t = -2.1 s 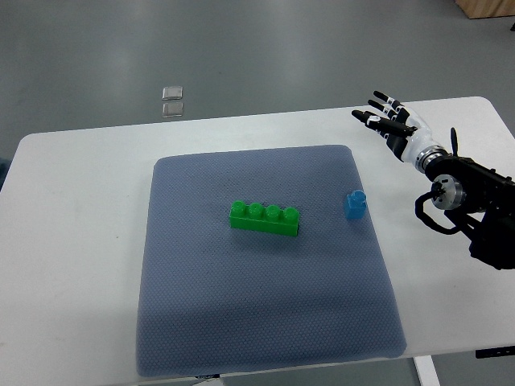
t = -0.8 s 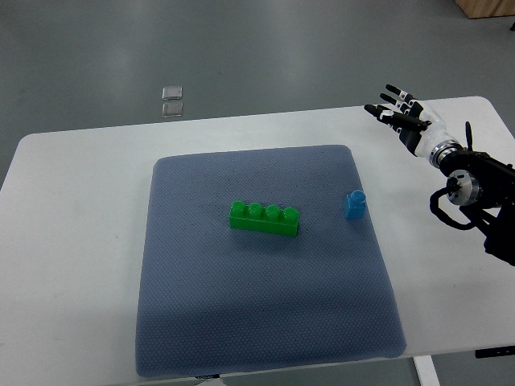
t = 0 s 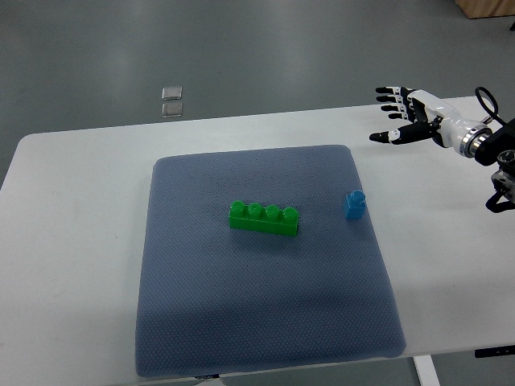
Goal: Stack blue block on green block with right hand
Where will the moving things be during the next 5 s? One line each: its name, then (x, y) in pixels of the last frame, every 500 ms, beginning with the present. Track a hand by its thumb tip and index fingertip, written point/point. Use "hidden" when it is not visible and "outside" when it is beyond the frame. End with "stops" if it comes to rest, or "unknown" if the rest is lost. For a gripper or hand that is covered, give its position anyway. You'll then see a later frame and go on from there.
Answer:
right robot hand: (370, 138)/(377, 90) (386, 179)/(365, 128) (383, 198)/(354, 150) (369, 206)/(340, 165) (364, 213)/(337, 182) (369, 215)/(343, 187) (371, 214)/(347, 191) (371, 214)/(349, 195) (367, 214)/(346, 197) (362, 213)/(343, 199) (361, 212)/(344, 202)

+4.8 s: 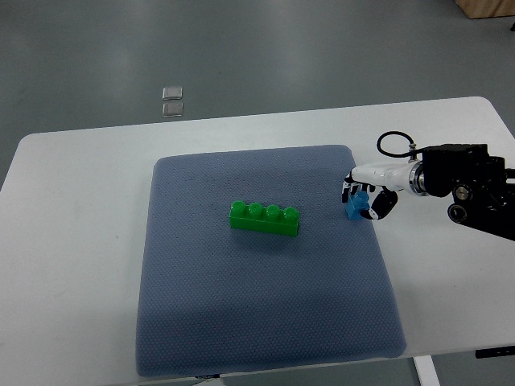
small blue block: (357, 205) (359, 204) (352, 200) (328, 181) (291, 171) (261, 182) (264, 195) (266, 204) (265, 205) (268, 205) (271, 206)
right robot hand: (360, 212)/(344, 202) (361, 211)/(345, 201) (355, 207)/(339, 197) (331, 188)/(313, 179) (295, 178)/(275, 171) (268, 188)/(245, 184) (271, 201)/(248, 199) (273, 209)/(250, 208) (272, 210)/(250, 209) (275, 210)/(253, 210) (278, 210)/(256, 211)

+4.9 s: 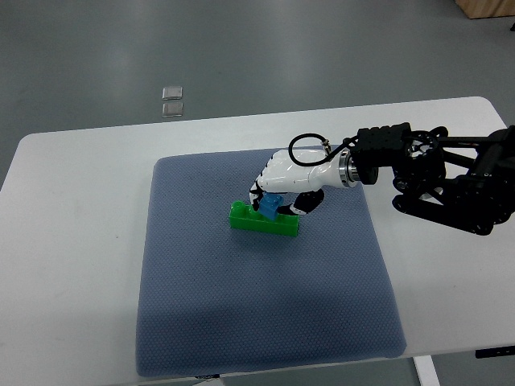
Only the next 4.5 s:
right robot hand: (278, 210)/(255, 210) (280, 213)/(258, 214) (279, 216)/(257, 217) (277, 220)/(255, 220) (282, 216)/(252, 209) (287, 215)/(254, 207) (298, 201)/(264, 189) (311, 180)/(276, 165) (323, 104)/(320, 55) (340, 97)/(367, 64)

